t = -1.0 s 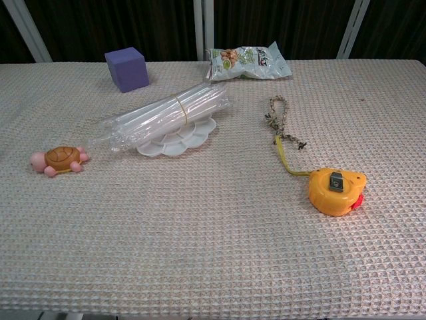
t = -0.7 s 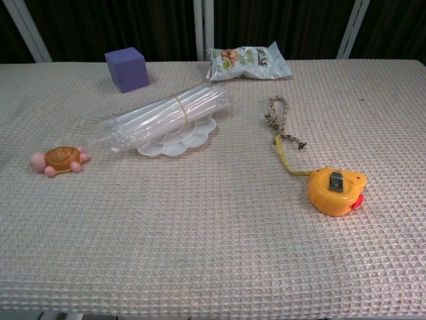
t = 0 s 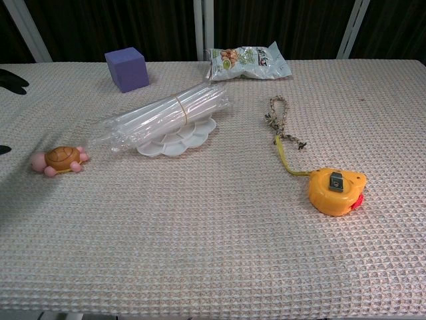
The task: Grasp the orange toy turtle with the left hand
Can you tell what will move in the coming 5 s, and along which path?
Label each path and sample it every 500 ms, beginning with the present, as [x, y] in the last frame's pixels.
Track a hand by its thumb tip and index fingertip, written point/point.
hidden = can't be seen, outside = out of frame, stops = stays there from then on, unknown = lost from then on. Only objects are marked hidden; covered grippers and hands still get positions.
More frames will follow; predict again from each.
orange toy turtle: [60, 161] [60, 161] [59, 161] [57, 161] [55, 161] [54, 161] [46, 160] [41, 165] [45, 164] [38, 164] [36, 166]
left robot hand: [11, 149]/[29, 85] [44, 165]/[62, 114] [54, 170]/[67, 135] [58, 163]/[60, 147] [53, 168]/[66, 136] [55, 171]/[68, 140] [58, 165]/[53, 145] [55, 170]/[48, 152] [53, 170]/[58, 148] [54, 159]/[50, 149] [51, 161]/[50, 153]

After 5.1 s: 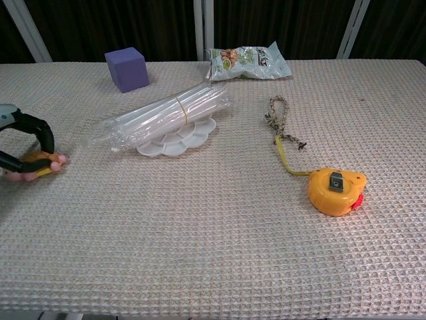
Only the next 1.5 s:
left robot hand: [51, 162]/[51, 153] [45, 164]/[53, 149] [46, 154]/[41, 147] [31, 169]/[45, 95]

